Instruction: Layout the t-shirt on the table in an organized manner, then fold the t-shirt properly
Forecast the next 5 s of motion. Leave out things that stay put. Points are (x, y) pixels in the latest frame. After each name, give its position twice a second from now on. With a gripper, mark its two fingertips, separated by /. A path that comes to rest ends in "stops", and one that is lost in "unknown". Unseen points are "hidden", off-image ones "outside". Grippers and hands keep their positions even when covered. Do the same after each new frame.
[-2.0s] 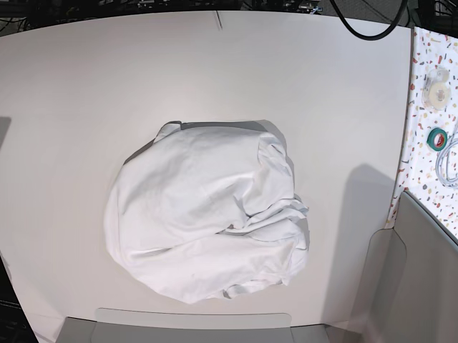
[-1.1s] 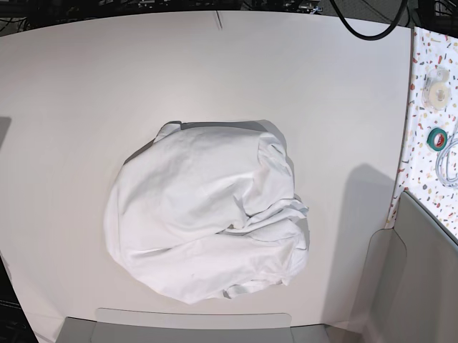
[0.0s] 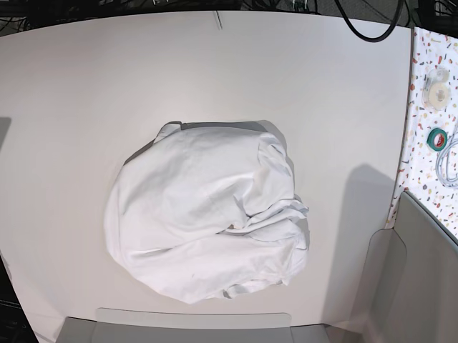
white t-shirt: (206, 212) (206, 212) (206, 212) (206, 212) (206, 212) (206, 212) (206, 212) (206, 212) (206, 211) (204, 205) (203, 199)
robot's left gripper: outside outside outside outside (307, 56)/(306, 55) (285, 104)/(284, 104) (290, 126)/(281, 122) (295, 146)/(279, 140) (299, 149)/(283, 143) stops
robot's right gripper: outside outside outside (75, 21)/(75, 21) (47, 110)/(47, 110) (53, 169)/(53, 169) (85, 176)/(85, 176) (92, 196)/(89, 196) (115, 221)/(101, 220) (129, 226)/(118, 225) (121, 193)/(121, 193)

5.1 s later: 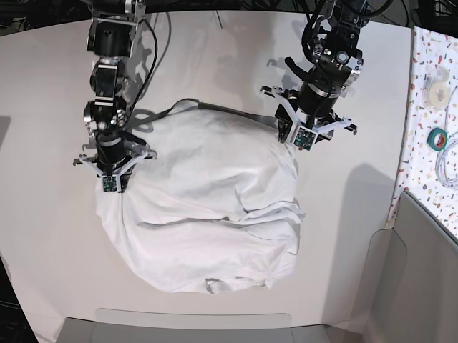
white t-shirt: (203, 198) (214, 191) (225, 183) (229, 177) (229, 175) (227, 172) (214, 159) (213, 148) stops
robot's left gripper: (299, 149)/(284, 143) (300, 150)/(284, 144) (300, 154)/(284, 148) (305, 162)/(289, 157) (269, 196)/(262, 194) (265, 153)/(259, 151) (311, 155)/(306, 153) (345, 199)/(335, 199) (312, 235)/(297, 230) (311, 197)/(296, 192) (309, 193)/(295, 188)
robot's right gripper: (124, 182)/(123, 182) (179, 132)/(179, 132) (158, 174)/(157, 175) (171, 162)/(150, 168) (146, 247)/(145, 247) (155, 208)/(155, 208) (122, 158)/(122, 159) (130, 141)/(127, 142) (106, 180)/(89, 179) (161, 247)/(148, 244) (180, 260)/(171, 272)

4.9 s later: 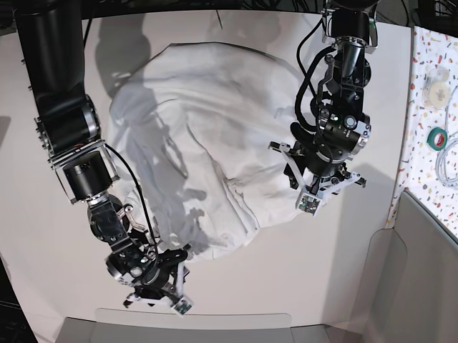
white t-shirt: (213, 148) (213, 148) (213, 148) (213, 148) (214, 147) (216, 147) (215, 148) (218, 163) (220, 168) (224, 171) (234, 190)
robot's left gripper: (309, 193)/(294, 188) (308, 184)/(294, 179) (308, 182)/(294, 177) (308, 181)/(294, 176) (307, 178)/(293, 173) (307, 171)/(293, 166) (307, 168)/(293, 163) (321, 169)/(307, 165) (352, 188)/(333, 188) (336, 213)/(319, 215) (330, 210)/(329, 210)
robot's right gripper: (175, 274)/(162, 282) (179, 242)/(173, 256) (185, 220)/(180, 234) (178, 239)/(167, 254) (185, 227)/(166, 250) (195, 218)/(179, 235) (190, 223)/(189, 224) (185, 287)/(183, 288) (176, 273)/(174, 275) (164, 259)/(162, 260) (161, 255)/(159, 256)

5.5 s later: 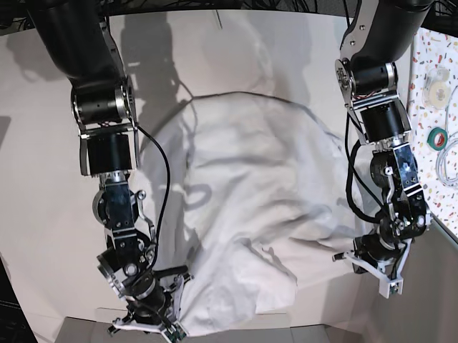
white t-shirt: (243, 209) (290, 284) (258, 213) (255, 189) (254, 190) (253, 189) (251, 189) (250, 188) (221, 159) (220, 158) (223, 163)
robot's left gripper: (353, 260)/(352, 261) outside (386, 226)/(385, 226) (362, 165)/(350, 165) (368, 162)/(353, 163) (373, 165)/(361, 166) (373, 163)/(361, 164) (372, 159)/(360, 160) (357, 162)/(346, 162) (344, 140)/(337, 140) (358, 140)/(353, 140)
robot's right gripper: (164, 308)/(162, 310) outside (140, 212)/(138, 213) (132, 149)/(130, 150) (131, 158)/(108, 173) (170, 161)/(141, 178) (207, 126)/(207, 126) (198, 109)/(198, 109) (120, 76)/(120, 76) (113, 76)/(113, 76) (104, 82)/(103, 82)

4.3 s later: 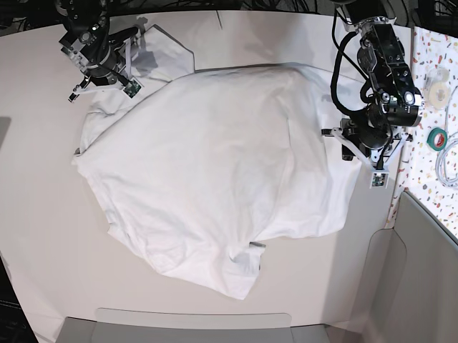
white t-shirt: (219, 156) (222, 161) (224, 163) (224, 162) (224, 161) (224, 161) (225, 161) (223, 164) (220, 166) (216, 162) (216, 162)
robot's left gripper: (355, 160)/(343, 160) (347, 138)/(342, 138) (360, 140)/(355, 140) (354, 151)/(348, 152) (367, 172)/(361, 173) (375, 154)/(362, 157) (383, 130)/(381, 131) (381, 132)/(378, 132) (388, 111)/(385, 112) (392, 119)/(383, 121) (384, 139)/(375, 140)
robot's right gripper: (110, 75)/(110, 75) (112, 80)/(112, 80) (102, 73)/(102, 74) (116, 63)/(116, 63) (130, 75)/(130, 75) (133, 160)/(133, 160) (175, 203)/(175, 203) (179, 205)/(179, 205) (143, 208)/(143, 208) (140, 222)/(136, 222) (108, 176)/(99, 175)

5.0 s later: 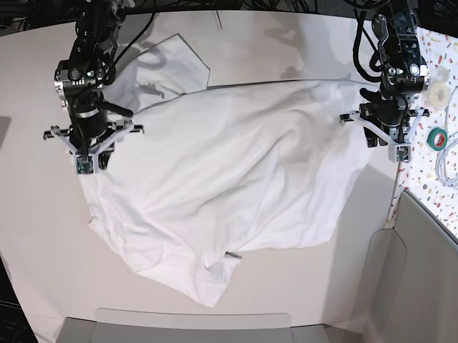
white t-shirt: (216, 162) (216, 162) (216, 162) (217, 164) (219, 166) (223, 171) (226, 173) (226, 172) (224, 166) (222, 152) (221, 152)
robot's left gripper: (384, 139)/(375, 140) (339, 174)/(331, 174) (238, 192)/(231, 191) (215, 175)/(208, 175) (230, 184)/(224, 185) (239, 185)/(233, 186) (239, 183)/(233, 184) (239, 183)/(233, 184) (239, 186)/(233, 187) (245, 201)/(238, 202) (246, 200)/(239, 202)
robot's right gripper: (108, 176)/(99, 175) (94, 93)/(93, 93) (110, 101)/(110, 101) (113, 90)/(113, 90) (124, 72)/(124, 73) (143, 67)/(142, 67) (185, 114)/(185, 114) (176, 87)/(176, 88) (177, 66)/(176, 66) (156, 31)/(156, 31) (160, 43)/(160, 43)

